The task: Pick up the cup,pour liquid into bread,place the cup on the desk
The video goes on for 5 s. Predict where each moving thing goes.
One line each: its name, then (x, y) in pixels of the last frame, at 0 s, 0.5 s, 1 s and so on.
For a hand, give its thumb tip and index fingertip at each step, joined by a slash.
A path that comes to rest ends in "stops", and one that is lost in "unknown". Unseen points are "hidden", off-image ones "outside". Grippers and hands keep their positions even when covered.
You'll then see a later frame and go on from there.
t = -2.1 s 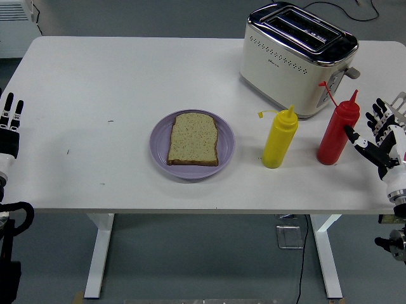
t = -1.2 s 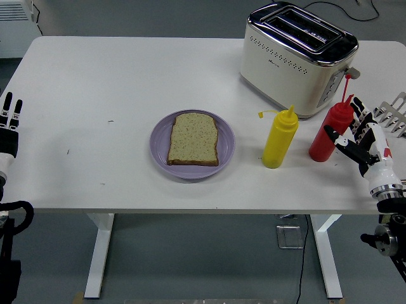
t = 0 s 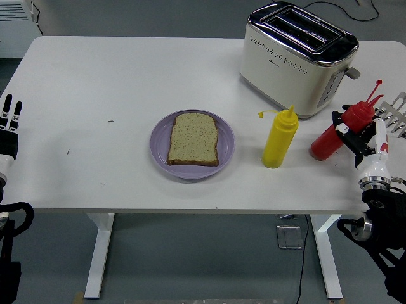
red squeeze bottle: (343, 130) (362, 131) (384, 96) (361, 56) (314, 20) (294, 33) (300, 20) (295, 33) (279, 53) hidden hidden
right robot hand: (335, 113)/(344, 107) (351, 107)/(357, 105) (370, 70)/(375, 68) (343, 47)/(344, 33) (293, 39)/(289, 9) (273, 58)/(258, 24) (277, 48)/(260, 13) (272, 59)/(256, 26) (281, 46)/(275, 28) (313, 1)/(320, 0) outside

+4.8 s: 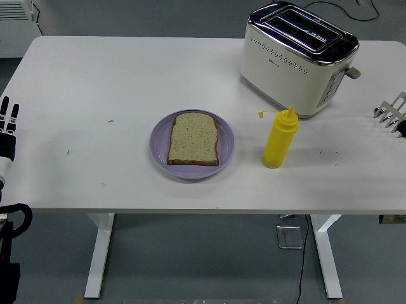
red squeeze bottle: hidden (399, 85) (379, 107) (359, 122) (346, 128) (342, 133) stops
left robot hand: (9, 138)/(16, 105) (10, 138)/(18, 105) (13, 140)/(21, 107) (13, 140)/(21, 107) (12, 138)/(20, 106) (11, 138)/(19, 105) (10, 138)/(18, 105) (11, 137)/(19, 104) (12, 138)/(21, 105) (15, 140)/(23, 107) (17, 140)/(26, 107)
right robot hand: outside (398, 45)/(405, 42) (369, 76)/(375, 74) (345, 97)/(350, 95) (334, 104)/(338, 101) (331, 112)/(334, 106) (324, 120)/(346, 100) (330, 127)/(362, 100) (357, 136)/(393, 107) outside outside

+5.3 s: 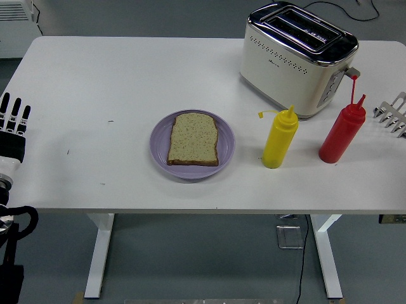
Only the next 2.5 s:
left robot hand: (19, 139)/(28, 106) (18, 139)/(28, 106) (18, 139)/(27, 106) (17, 138)/(26, 105) (15, 133)/(23, 100) (15, 131)/(23, 98)

